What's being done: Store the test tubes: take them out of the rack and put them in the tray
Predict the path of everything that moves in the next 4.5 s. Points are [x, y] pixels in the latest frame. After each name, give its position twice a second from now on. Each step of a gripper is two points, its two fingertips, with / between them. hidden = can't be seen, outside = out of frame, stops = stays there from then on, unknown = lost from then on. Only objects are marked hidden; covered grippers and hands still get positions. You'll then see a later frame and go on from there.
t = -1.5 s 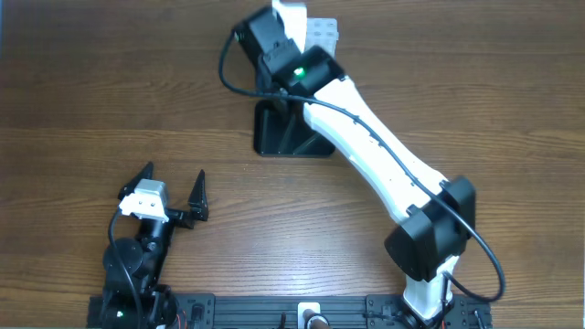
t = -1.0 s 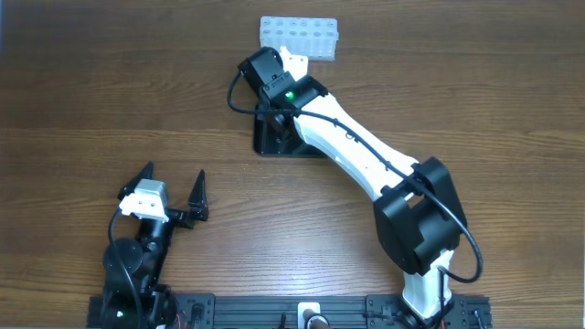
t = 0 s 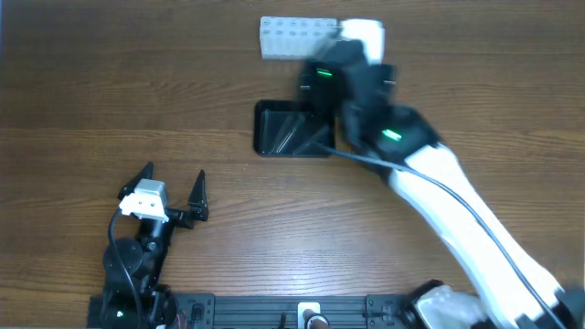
right gripper: [311, 99]/[353, 91] [396, 131]/[448, 137] [382, 163]/[433, 160] [398, 161]/[449, 161] [404, 163]/[458, 165] stops

